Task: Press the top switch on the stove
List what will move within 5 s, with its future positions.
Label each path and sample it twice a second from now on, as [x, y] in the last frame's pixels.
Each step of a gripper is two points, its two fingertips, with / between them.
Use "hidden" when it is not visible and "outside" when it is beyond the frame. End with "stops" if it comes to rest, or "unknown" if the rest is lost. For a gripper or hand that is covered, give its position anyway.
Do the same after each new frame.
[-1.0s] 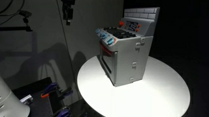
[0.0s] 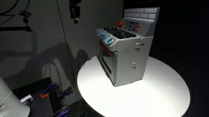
gripper: [75, 24]/[72, 19] [92, 19]/[88, 16] [105, 17]/[102, 16] [106, 18]/[104, 17] [113, 18]/[110, 17] [120, 21]/[118, 19] [129, 23]/[127, 21] [136, 25]/[134, 22] [138, 25]/[136, 23] [139, 26]/[138, 24] [138, 26]/[137, 24]

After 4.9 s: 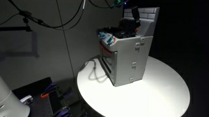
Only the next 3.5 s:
gripper: [139, 26]/[138, 24] [138, 27]/[137, 25] [138, 27]/[137, 26] [138, 28]/[137, 26] [138, 28]/[137, 27] [134, 25]/[132, 24] [122, 17]/[119, 18] [112, 11]/[107, 12]

